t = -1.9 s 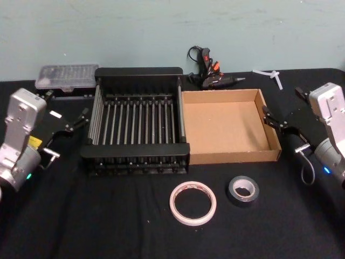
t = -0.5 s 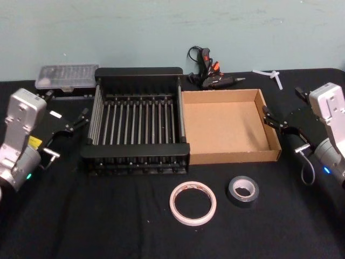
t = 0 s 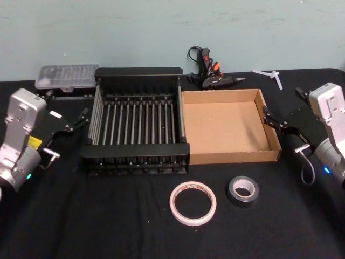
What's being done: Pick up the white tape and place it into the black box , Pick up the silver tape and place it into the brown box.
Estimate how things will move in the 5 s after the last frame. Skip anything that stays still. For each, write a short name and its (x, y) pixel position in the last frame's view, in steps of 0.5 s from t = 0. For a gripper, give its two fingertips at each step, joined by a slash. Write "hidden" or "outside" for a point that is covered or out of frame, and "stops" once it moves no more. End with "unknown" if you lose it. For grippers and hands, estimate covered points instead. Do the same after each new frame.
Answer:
robot's right gripper: (265, 104)/(296, 88) (265, 104)/(296, 88) (267, 101)/(298, 86) (265, 108)/(298, 93) (260, 131)/(291, 116) (254, 160)/(284, 144) (250, 173)/(279, 158) (245, 177)/(273, 162) (242, 179)/(270, 164) (242, 181)/(269, 166) (243, 180)/(268, 166)

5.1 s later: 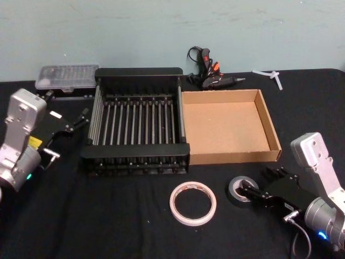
silver tape roll: (243, 191) (247, 189) (249, 189) (249, 179) (248, 159) (241, 133) (231, 107) (224, 103) (221, 114) (219, 121) (220, 123)
robot's right gripper: (244, 179)/(267, 167) (251, 176)/(261, 170) (255, 174)/(259, 172) (256, 164)/(260, 162) (255, 145)/(259, 142) (248, 115)/(252, 113) (237, 89)/(242, 87) (225, 88)/(229, 86) (224, 104)/(228, 102) (225, 109)/(229, 107) (221, 109)/(231, 104)

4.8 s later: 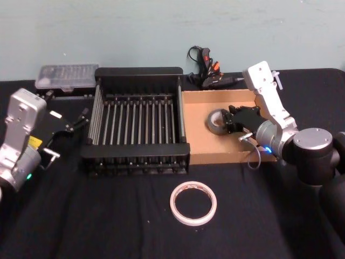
robot's right gripper: (224, 108)/(229, 106) (217, 110)/(235, 102) (213, 112)/(239, 101) (217, 105)/(244, 93) (226, 105)/(254, 92) (226, 134)/(253, 118) (214, 173)/(239, 154) (203, 191)/(227, 169) (193, 193)/(216, 171) (190, 191)/(213, 169) (189, 191)/(211, 169)

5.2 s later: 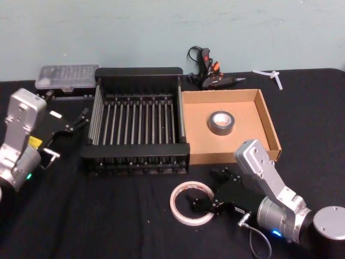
white tape roll: (193, 204) (193, 204) (193, 204) (193, 204) (193, 204) (193, 202) (193, 192) (190, 170) (181, 140) (167, 114) (151, 101)
robot's right gripper: (189, 192)/(212, 169) (189, 193)/(212, 171) (190, 192)/(212, 171) (194, 188)/(207, 175) (201, 183)/(203, 181) (201, 181)/(203, 179) (200, 172)/(202, 169) (200, 146)/(202, 142) (192, 112)/(194, 110) (176, 91)/(179, 89) (161, 79)/(163, 77)

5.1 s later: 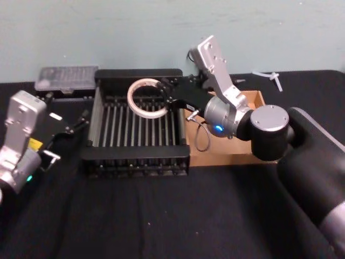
white tape roll: (148, 99) (144, 107) (145, 116) (146, 122) stops
robot's right gripper: (158, 79)/(161, 77) (153, 90)/(156, 88) (153, 94)/(156, 92) (149, 96)/(158, 90) (143, 99)/(163, 86) (143, 95)/(167, 79) (162, 75)/(188, 59) (212, 73)/(241, 59) (241, 88)/(272, 79) (246, 100)/(277, 92) (246, 100)/(276, 92)

